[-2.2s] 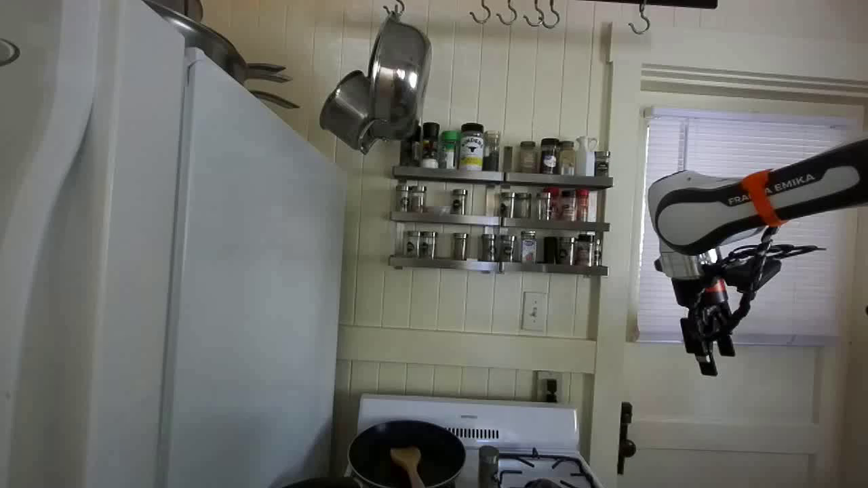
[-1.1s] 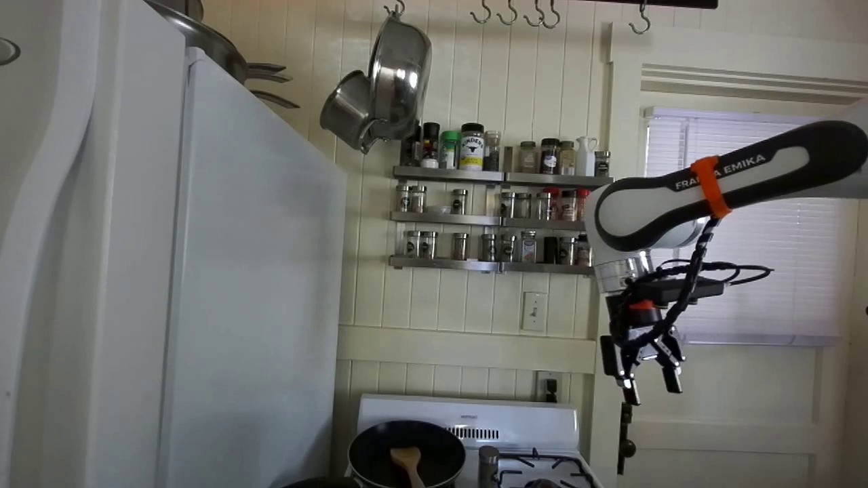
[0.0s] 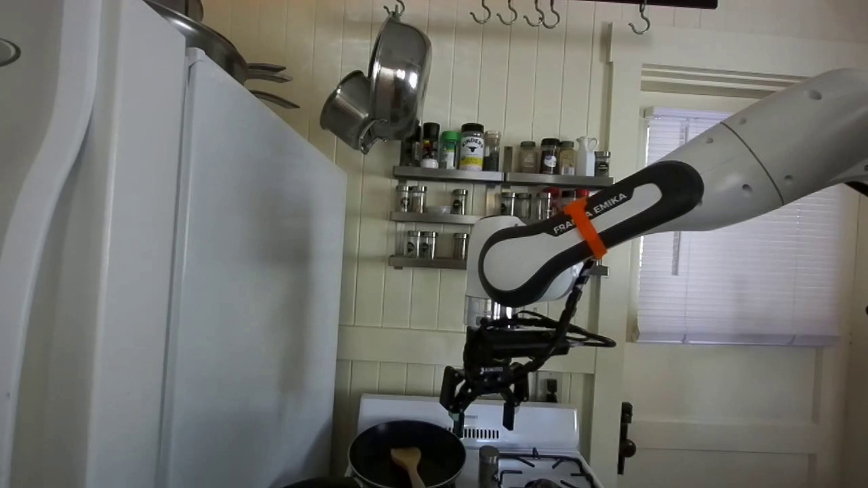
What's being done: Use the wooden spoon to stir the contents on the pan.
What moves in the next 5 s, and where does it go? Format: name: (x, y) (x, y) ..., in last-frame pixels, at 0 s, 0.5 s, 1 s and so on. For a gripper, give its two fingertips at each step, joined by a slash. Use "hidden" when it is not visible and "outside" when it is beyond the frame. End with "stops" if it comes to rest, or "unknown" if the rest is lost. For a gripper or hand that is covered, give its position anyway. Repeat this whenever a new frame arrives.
wooden spoon: (412, 472) (412, 472) (412, 472) (412, 472) (412, 472) (412, 472) (412, 472) (412, 472) hidden (410, 459) (415, 443)
gripper: (507, 427)/(462, 435) (506, 425)/(461, 433) (470, 449)/(424, 457) (438, 464)/(393, 469) (432, 458)/(388, 462) (445, 473)/(402, 478) (447, 484)/outside outside outside (416, 469)/(403, 470) (458, 439)/(445, 441)

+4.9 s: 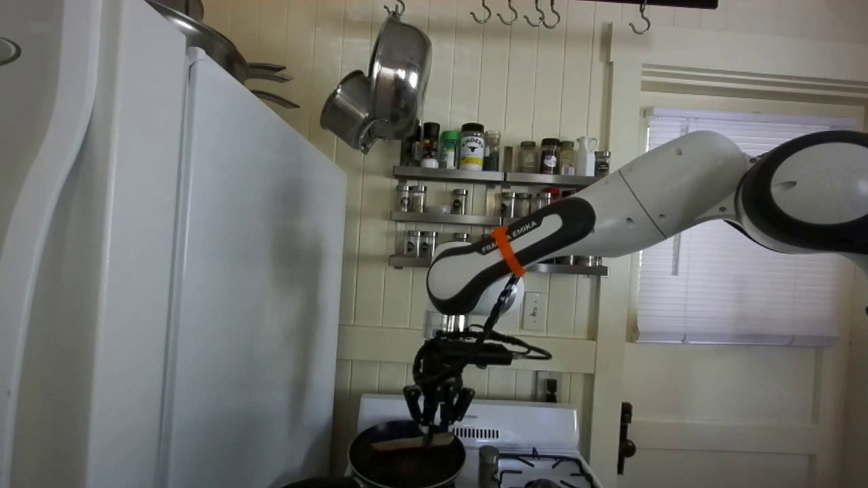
wooden spoon: (411, 442) (428, 445) (444, 448) (458, 451) (439, 452) (420, 452) (413, 452) (443, 447) (465, 444) (443, 448) (420, 453)
gripper: (441, 446)/(428, 448) (481, 426)/(470, 430) (486, 443)/(475, 448) (493, 439)/(483, 445) (478, 443)/(467, 448) (447, 453)/(435, 458) (451, 446)/(439, 449) (492, 439)/(480, 441) (497, 430)/(486, 434) (472, 439)/(461, 441) (445, 450)/(434, 452)

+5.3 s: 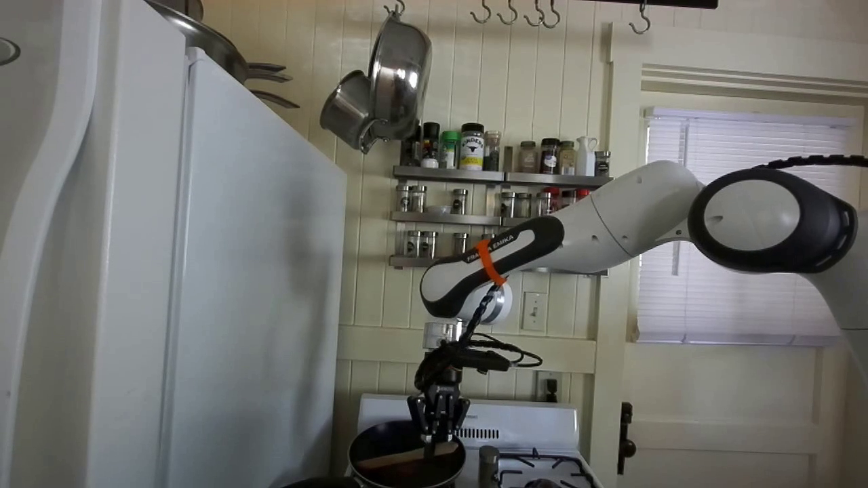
wooden spoon: (406, 455) (439, 456) (469, 454) (468, 449) (444, 456) (417, 463) (427, 469) (453, 466) (449, 463) (433, 464) (418, 469)
gripper: (442, 456)/(432, 458) (482, 451)/(471, 452) (507, 443)/(495, 446) (504, 443)/(493, 448) (479, 456)/(468, 461) (456, 468)/(445, 472) (469, 471)/(458, 474) (500, 462)/(489, 465) (501, 463)/(490, 467) (466, 475)/(455, 479) (460, 482)/(449, 485)

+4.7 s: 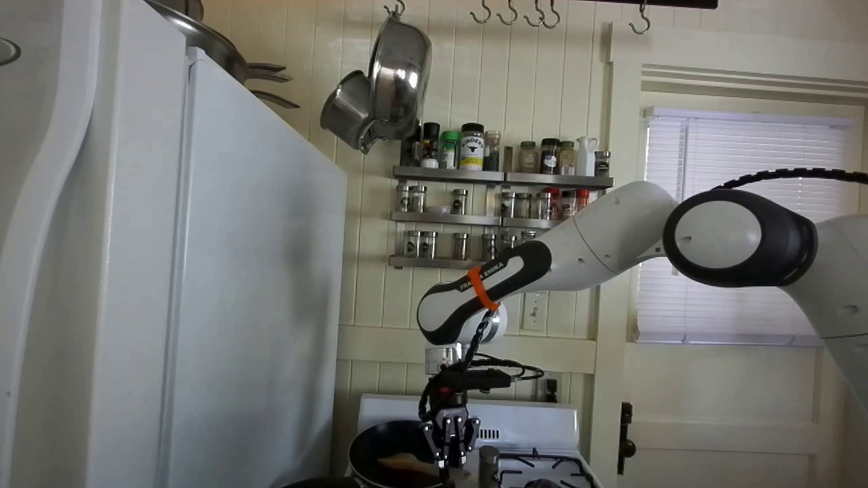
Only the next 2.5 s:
gripper: (459, 479)/(447, 482) outside outside outside (475, 430)/(439, 438) (503, 380)/(468, 384)

